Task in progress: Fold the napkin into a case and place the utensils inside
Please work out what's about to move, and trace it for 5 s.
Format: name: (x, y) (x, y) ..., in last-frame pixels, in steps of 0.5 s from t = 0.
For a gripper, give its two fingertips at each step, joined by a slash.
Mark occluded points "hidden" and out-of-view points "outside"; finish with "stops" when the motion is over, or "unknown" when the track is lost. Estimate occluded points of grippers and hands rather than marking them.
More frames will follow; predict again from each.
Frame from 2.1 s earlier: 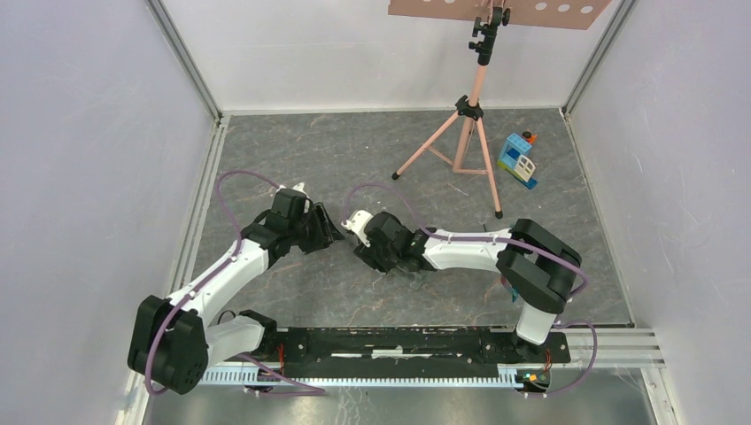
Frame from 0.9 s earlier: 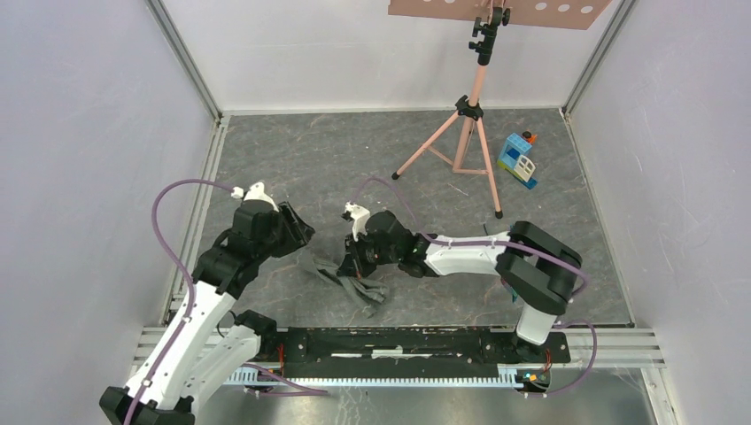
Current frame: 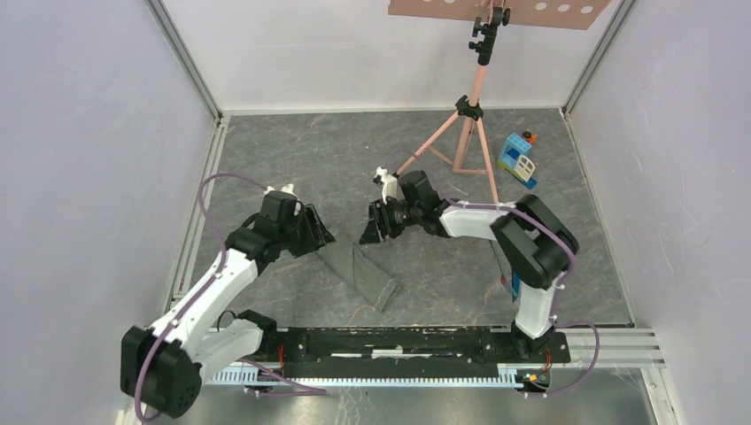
grey cloth napkin: (359, 272) (359, 270) (356, 260) (355, 260) (356, 259) (349, 259) (332, 257) (316, 256) (308, 260) (265, 254) (247, 254)
robot's left gripper: (319, 245)/(333, 239) (331, 241)/(344, 235) (326, 234)/(340, 227) (328, 240)/(342, 233) (329, 246)/(346, 238) (322, 264)/(339, 255) (303, 265)/(323, 252) (315, 254)/(336, 251) (312, 252)/(332, 249) (262, 247)/(273, 233) (243, 249)/(252, 227)
robot's right gripper: (360, 242)/(370, 236) (372, 293)/(375, 287) (380, 275)/(386, 267) (389, 284)/(396, 276) (389, 282)/(398, 271) (391, 262)/(401, 251) (328, 223)/(339, 212) (388, 227)/(401, 217) (396, 245)/(407, 234) stops

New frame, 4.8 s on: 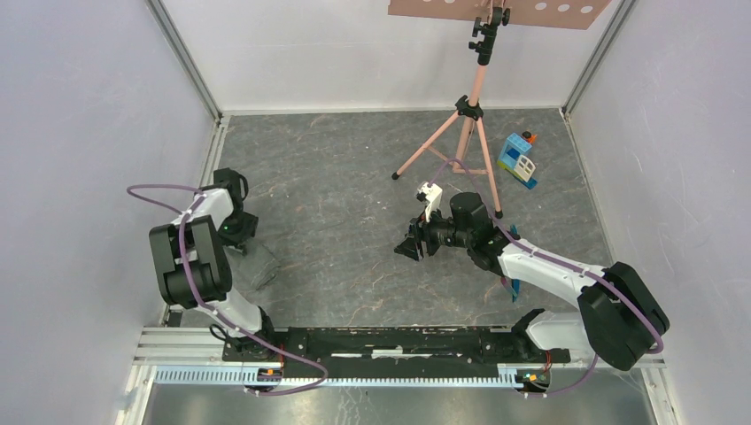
iridescent fork: (496, 257) (496, 257) (496, 257) (496, 257) (490, 254) (437, 224) (403, 228) (396, 239) (396, 248) (383, 223) (376, 218)
robot's left gripper: (244, 253)/(252, 237) (243, 224)/(255, 197) (339, 215)/(359, 209) (352, 234)/(370, 234) (353, 232)/(370, 234) (385, 238)/(399, 267) (395, 225)/(394, 251) (403, 235)/(396, 246) (402, 245)/(402, 245) (384, 212)/(384, 212) (388, 216)/(388, 216)
robot's right gripper: (395, 248)/(405, 237) (401, 251)/(413, 238) (460, 240)/(477, 237) (497, 264)/(510, 266) (497, 273)/(497, 273) (435, 234)/(435, 234) (404, 247)/(404, 247) (403, 258)/(403, 258) (402, 259)/(407, 262) (419, 219)/(433, 206) (393, 249)/(397, 234)

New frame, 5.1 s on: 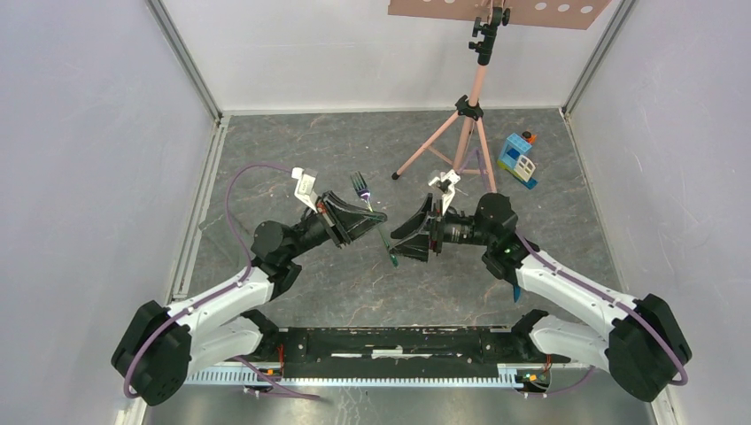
iridescent fork: (375, 218) (375, 213) (372, 211) (364, 215) (357, 219) (268, 208) (220, 201) (212, 208) (217, 216) (224, 222) (231, 229)
robot's left gripper: (386, 216)/(386, 216) (380, 209)/(383, 212) (350, 205)/(362, 197) (354, 203)/(361, 200) (355, 201)/(355, 201) (261, 188)/(261, 188) (216, 188)/(216, 188) (198, 192)/(198, 192) (209, 203)/(209, 203) (219, 212)/(219, 212) (228, 223)/(228, 223)
robot's right gripper: (389, 250)/(391, 236) (378, 245)/(378, 245) (380, 238)/(380, 238) (371, 242)/(371, 242) (366, 243)/(366, 243) (380, 249)/(394, 233) (384, 274)/(396, 255) (384, 276)/(402, 248) stops

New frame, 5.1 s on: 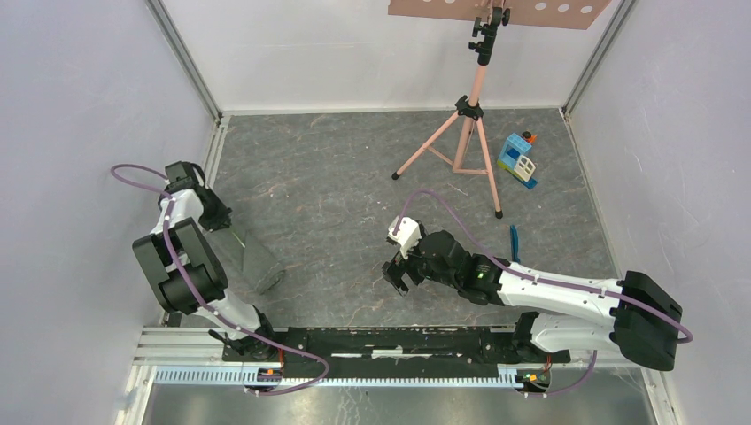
iridescent fork: (232, 231) (238, 239) (240, 241) (241, 242) (243, 246) (246, 253) (249, 258) (252, 259) (257, 258) stops
robot's left gripper: (229, 224)/(229, 224) (234, 232)/(234, 232) (238, 235)/(238, 235) (240, 236)/(240, 236) (243, 241)/(243, 241) (247, 247)/(247, 247) (250, 249)/(251, 249) (238, 246)/(245, 240) (242, 207)/(255, 200) (296, 199)/(313, 205) (321, 214)/(335, 227)
robot's right gripper: (385, 275)/(404, 247) (375, 284)/(391, 256) (308, 287)/(313, 273) (269, 286)/(269, 286) (273, 290)/(273, 290) (271, 290)/(271, 290) (271, 290)/(271, 290) (271, 291)/(271, 291) (280, 281)/(288, 268) (379, 231)/(402, 207) (512, 239)/(544, 249)

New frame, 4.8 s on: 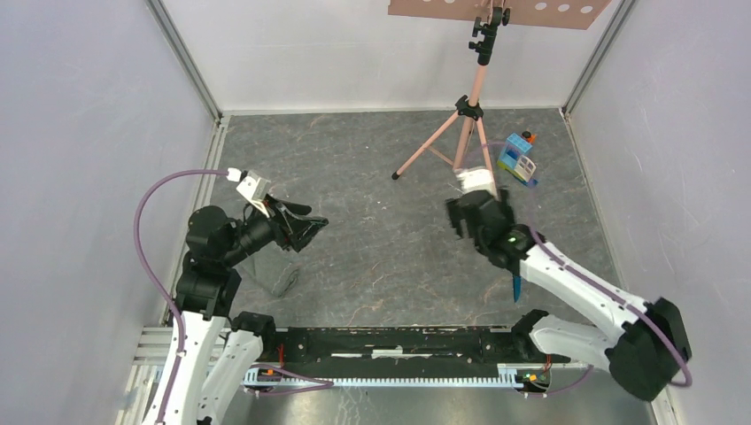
blue knife: (515, 263) (515, 263) (514, 263) (502, 266) (488, 266) (480, 264) (477, 262) (472, 260) (469, 258) (467, 258) (473, 263)
robot's left gripper: (312, 207)/(327, 218) (326, 219)/(340, 233) (327, 219)/(341, 233) (332, 219)/(347, 230) (355, 236)/(367, 239) (445, 258)/(458, 260) (476, 274)/(489, 277) (459, 261)/(477, 267) (436, 258)/(455, 264) (413, 246)/(432, 254) (401, 248)/(420, 258)
robot's right gripper: (462, 219)/(496, 211) (507, 254)/(534, 263) (509, 254)/(519, 256) (505, 255)/(505, 255) (489, 262)/(489, 262) (484, 257)/(484, 257) (484, 254)/(484, 254) (484, 253)/(484, 253) (471, 245)/(495, 265) (470, 249)/(486, 263) (472, 256)/(483, 266)

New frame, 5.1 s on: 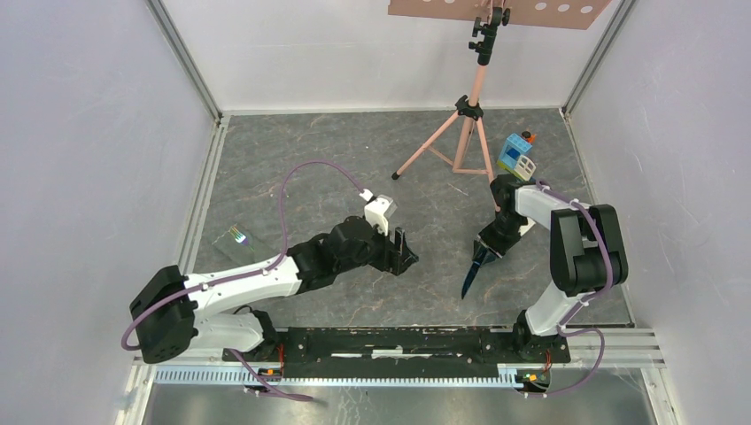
blue knife: (475, 265) (473, 269) (469, 271) (458, 270) (436, 270) (409, 278) (395, 282) (396, 269) (387, 249) (380, 237) (379, 236)
robot's left gripper: (398, 247)/(417, 256) (416, 263)/(434, 272) (449, 268)/(466, 274) (458, 280)/(463, 282) (434, 277)/(434, 277) (394, 283)/(394, 283) (385, 285)/(385, 285) (380, 263)/(387, 275) (348, 233)/(369, 220) (355, 224)/(366, 211) (364, 219)/(371, 211)
robot's right gripper: (476, 260)/(481, 265) (476, 262)/(478, 265) (470, 268)/(472, 271) (466, 266)/(468, 269) (457, 233)/(483, 237) (431, 279)/(439, 247) (420, 286)/(421, 266) (416, 282)/(416, 282) (406, 254)/(406, 254) (391, 247)/(391, 247) (387, 246)/(387, 246)

